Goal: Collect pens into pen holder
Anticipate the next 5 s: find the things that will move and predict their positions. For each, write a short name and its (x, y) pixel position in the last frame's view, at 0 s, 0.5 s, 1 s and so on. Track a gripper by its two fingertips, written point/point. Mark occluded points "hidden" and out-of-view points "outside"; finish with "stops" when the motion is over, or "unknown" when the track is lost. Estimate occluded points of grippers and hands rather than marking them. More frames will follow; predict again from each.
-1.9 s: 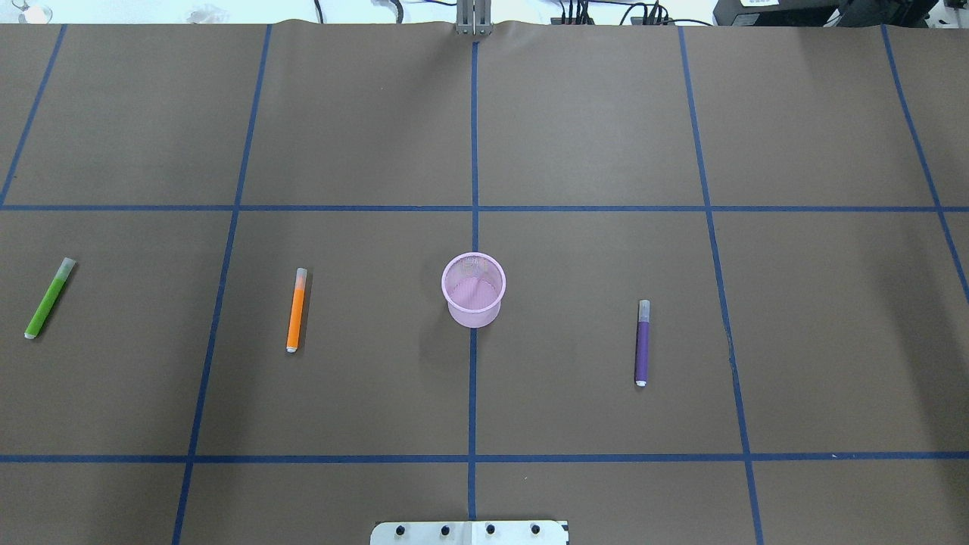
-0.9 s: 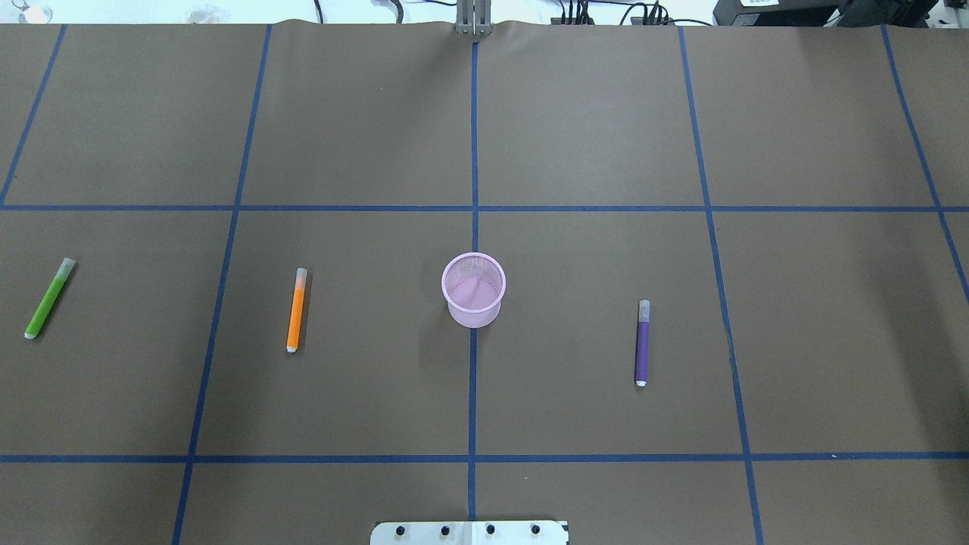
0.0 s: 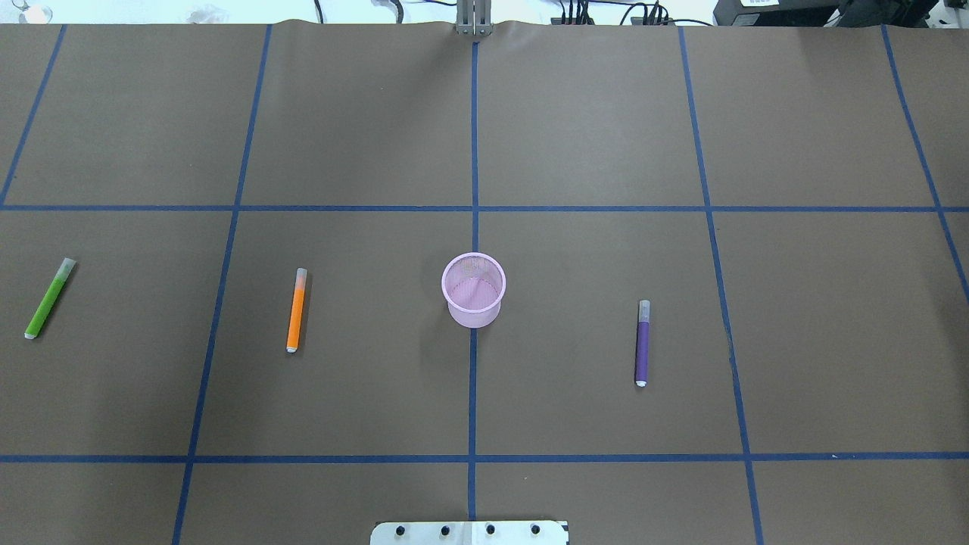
yellow pen: hidden hidden hidden hidden hidden hidden hidden hidden hidden (827, 163) (701, 169)
robot's right gripper: outside outside outside outside outside outside outside outside outside (858, 153)/(866, 150) (685, 146)/(693, 142)

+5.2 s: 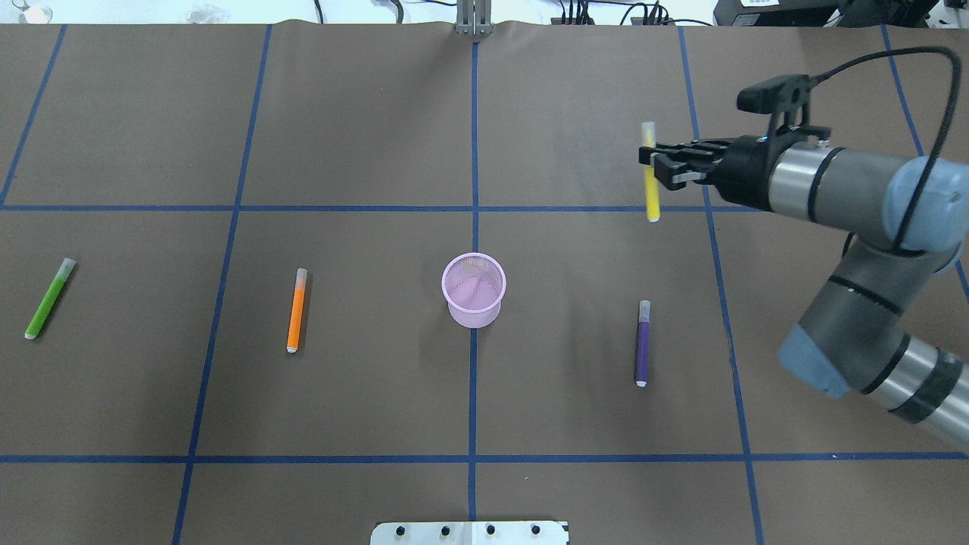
yellow pen: (651, 171) (508, 211) (464, 264) (466, 266) (468, 271) (470, 280) stops
robot's left gripper: outside outside outside outside outside outside outside outside outside/(35, 250) outside/(44, 249) (40, 257)/(85, 271)
robot's right gripper: (637, 153)/(645, 150) (493, 190)/(504, 187) (456, 245)/(468, 242) (455, 248)/(467, 245) (445, 238)/(490, 228) (467, 207)/(527, 195) (557, 161)/(617, 152) (739, 157)/(801, 145) (844, 172)/(907, 164) (867, 194)/(928, 184) (871, 200)/(932, 189)

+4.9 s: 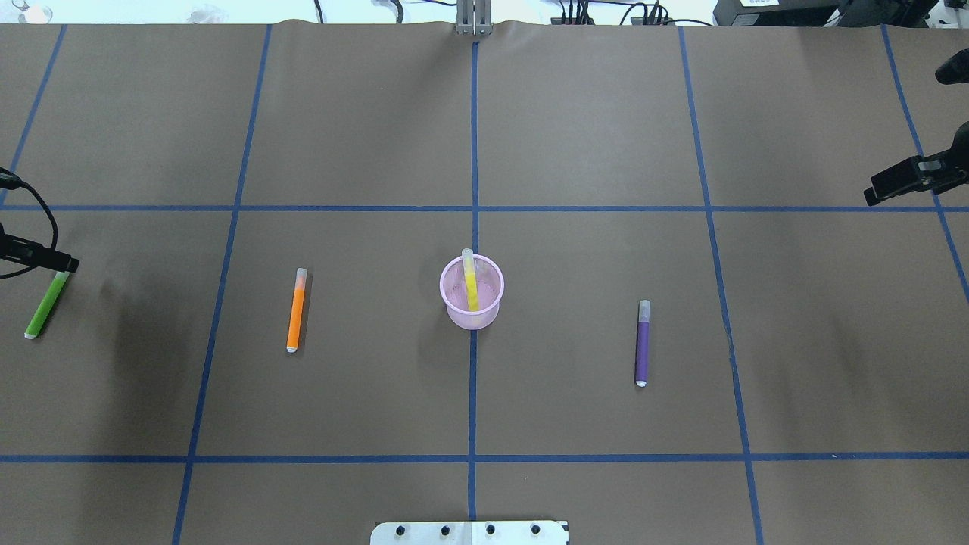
green pen: (50, 298) (50, 298) (55, 301) (70, 291) (148, 232) (272, 202) (375, 213) (473, 231) (484, 250) (489, 270) (483, 284)
robot's left gripper: (26, 250)/(73, 265) (60, 267)/(96, 279) (70, 276)/(79, 279) (77, 272)/(85, 275) (163, 208)/(169, 213) (284, 167)/(289, 174) (455, 210)/(461, 218) (488, 205)/(495, 214) (485, 211)/(491, 219) (499, 225)/(506, 234) (492, 217)/(515, 246)

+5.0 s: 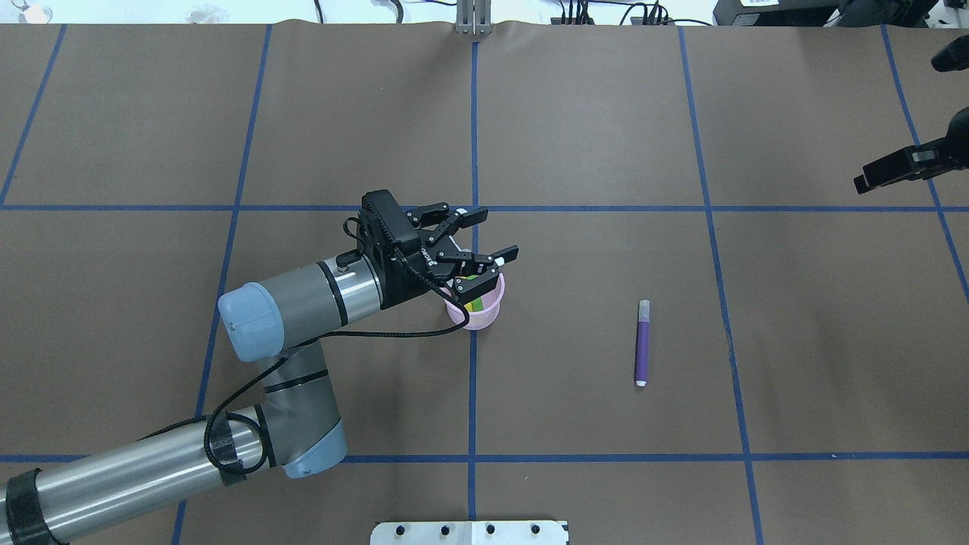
robot's left gripper: (491, 216)/(516, 247) (476, 213)/(514, 258) (401, 211)/(442, 256) (264, 204)/(314, 240) (184, 211)/(237, 245) stops
robot's right gripper: (860, 186)/(920, 173) (851, 183)/(910, 170) (832, 186)/(892, 177) (756, 214)/(819, 218) (684, 272)/(745, 284) (632, 303)/(688, 313) (631, 313)/(677, 321) (632, 324)/(670, 329) (635, 329)/(662, 333) (637, 332)/(657, 335) (637, 334)/(654, 336)

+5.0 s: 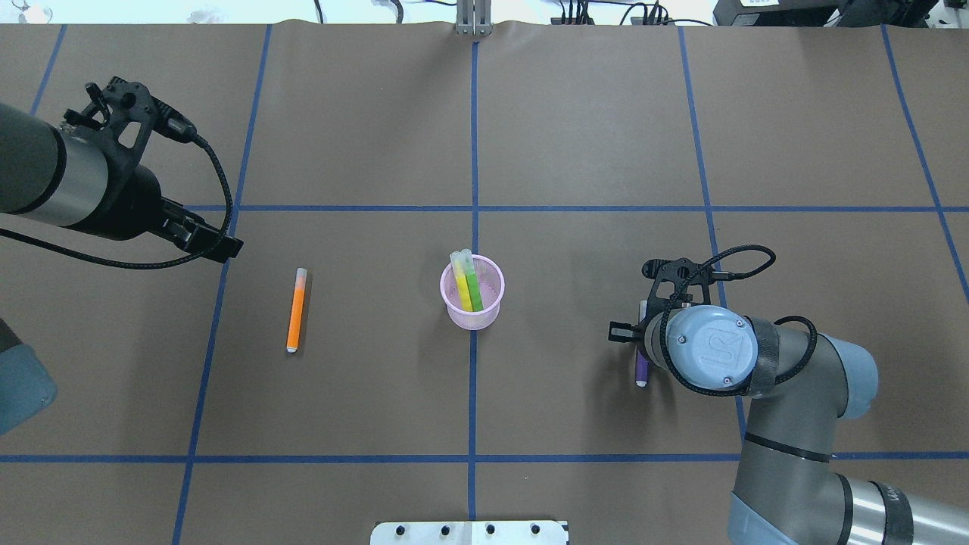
purple pen: (642, 344) (632, 311) (622, 278) (586, 258) (543, 241) (506, 226) hidden hidden hidden (486, 283) (486, 283)
robot's left gripper: (182, 213)/(237, 248) (183, 214)/(237, 248) (187, 214)/(241, 248) (189, 215)/(244, 248) (189, 218)/(245, 248) (186, 220)/(243, 247) (185, 221)/(243, 247) (187, 220)/(244, 247) (189, 220)/(246, 246) (191, 222)/(249, 248) (208, 240)/(265, 262)
robot's right gripper: (637, 334)/(654, 336) (638, 329)/(649, 330) (622, 273)/(634, 275) (598, 235)/(610, 237) (543, 222)/(556, 223) (499, 217)/(511, 217) (486, 220)/(498, 220) (475, 226)/(492, 226) (443, 230)/(506, 233) (443, 208)/(510, 214) (499, 165)/(565, 175)

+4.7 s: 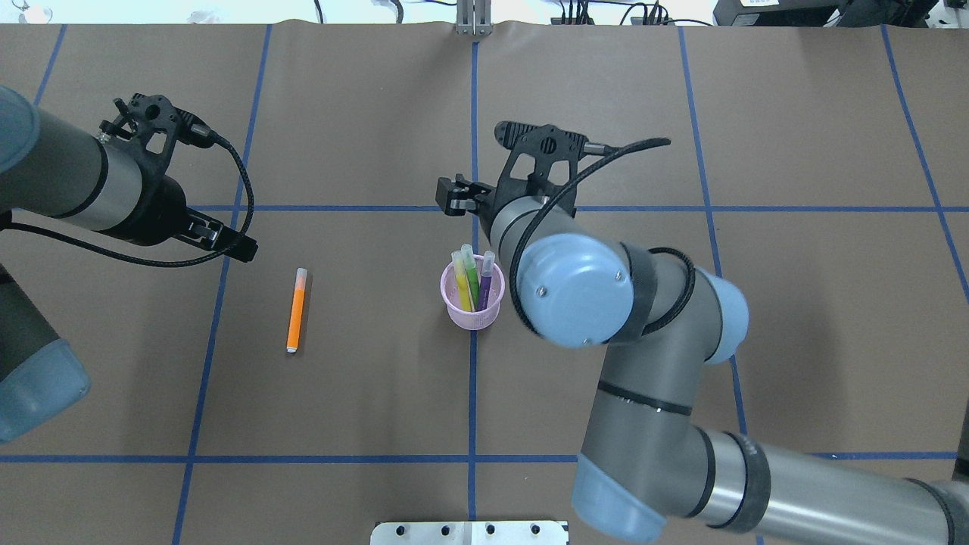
orange pen: (297, 310) (297, 310) (297, 310) (297, 310) (297, 310) (297, 310) (297, 310) (297, 310) (297, 310) (299, 310) (316, 302)
robot's left gripper: (196, 228)/(253, 253) (224, 256)/(282, 274) (267, 268)/(325, 275) (289, 267)/(338, 271) (293, 269)/(331, 272) (290, 271)/(324, 274) (293, 273)/(319, 274) (292, 276)/(318, 278) (294, 281)/(318, 283) (300, 285)/(314, 285) (315, 278)/(325, 279)
robot's right gripper: (462, 182)/(528, 192) (545, 160)/(610, 167) (628, 168)/(692, 165) (648, 173)/(711, 168) stops

